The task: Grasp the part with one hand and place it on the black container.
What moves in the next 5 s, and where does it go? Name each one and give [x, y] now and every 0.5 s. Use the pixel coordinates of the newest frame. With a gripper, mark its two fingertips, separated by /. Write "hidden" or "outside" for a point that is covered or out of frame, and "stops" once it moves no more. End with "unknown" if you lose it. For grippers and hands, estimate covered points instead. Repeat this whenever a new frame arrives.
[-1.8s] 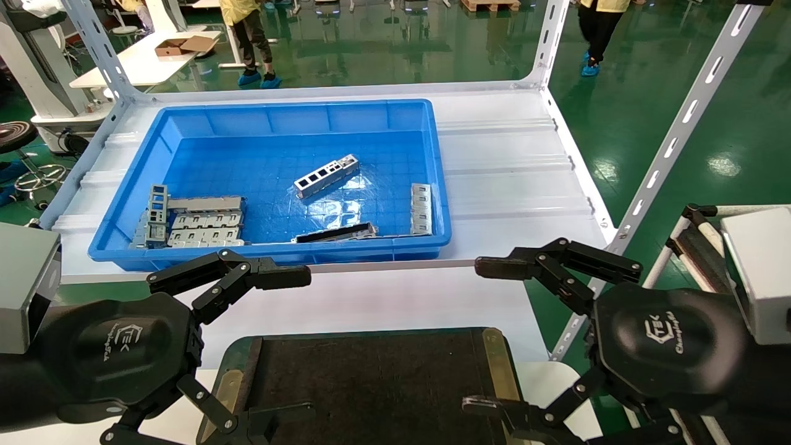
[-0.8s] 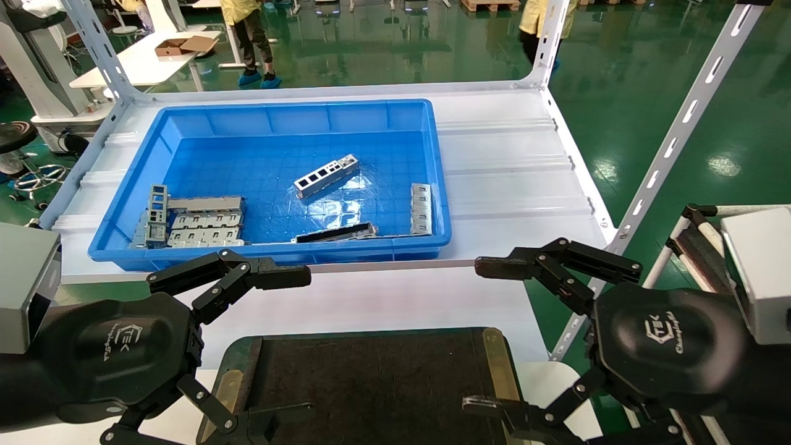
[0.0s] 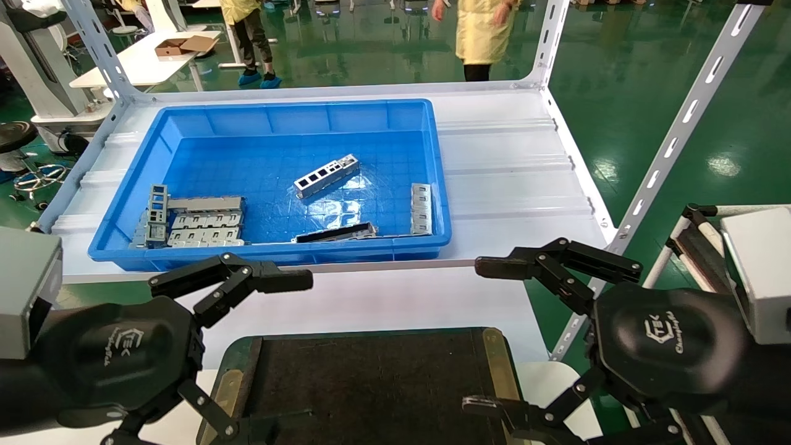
perforated silver metal bracket: [326, 177] [326, 177] [326, 177] [326, 177] [326, 177] [326, 177] [326, 177] [326, 177] [326, 177] [325, 177] [370, 151]
robot's left gripper: [294, 396]/[293, 287] [313, 352]/[304, 260] [345, 259]/[324, 194] [339, 194]/[311, 150] [322, 178]/[291, 145] [318, 168]/[283, 140] [334, 177]/[300, 150] [335, 186]/[303, 162] [331, 189]/[307, 171] [326, 185]/[315, 177] [340, 156]/[333, 151]
robot's right gripper: [475, 405]/[475, 264] [475, 405]/[475, 264] [475, 405]/[475, 264] [475, 405]/[475, 264] [475, 405]/[475, 264] [475, 405]/[475, 264] [475, 405]/[475, 264] [472, 401]/[473, 266] [460, 379]/[462, 280] [449, 347]/[451, 304] [447, 329]/[448, 320]

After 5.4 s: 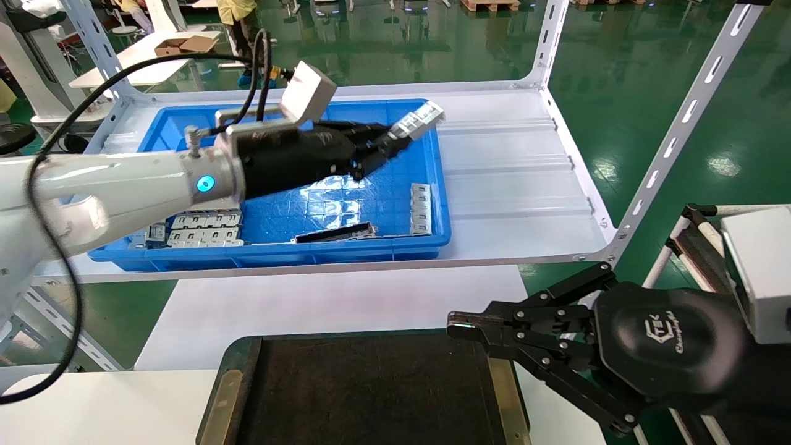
perforated silver metal bracket: [405, 131] [419, 201] [454, 381] [428, 386] [407, 371] [395, 357] [385, 362] [378, 370] [377, 376] [380, 379] [382, 382]
robot's left gripper: [389, 149]/[382, 143] [407, 222]/[402, 212] [430, 384]/[426, 371] [432, 423]/[425, 415] [405, 381]/[397, 379] [397, 366]/[389, 366] [386, 370]/[378, 371] [381, 379]/[373, 380] [379, 384]/[371, 386] [384, 383]/[373, 386] [392, 371]/[369, 374]
robot's right gripper: [447, 328]/[448, 321] [447, 328]/[448, 321] [447, 328]/[448, 321] [447, 328]/[448, 321] [447, 328]/[448, 321] [447, 328]/[448, 321] [447, 328]/[448, 321] [447, 328]/[448, 321] [447, 328]/[448, 321] [447, 332]/[448, 318] [451, 354]/[452, 298]

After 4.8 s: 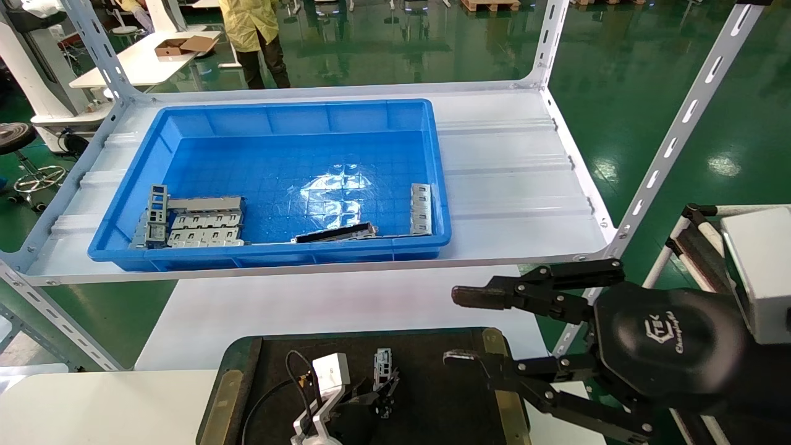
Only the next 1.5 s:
robot's left gripper: [390, 377]/[373, 379] [388, 369]/[357, 370] [363, 408]/[327, 387] [330, 434]/[299, 394]
robot's right gripper: [448, 343]/[450, 307] [457, 374]/[459, 283] [471, 399]/[471, 268] [475, 405]/[475, 264]

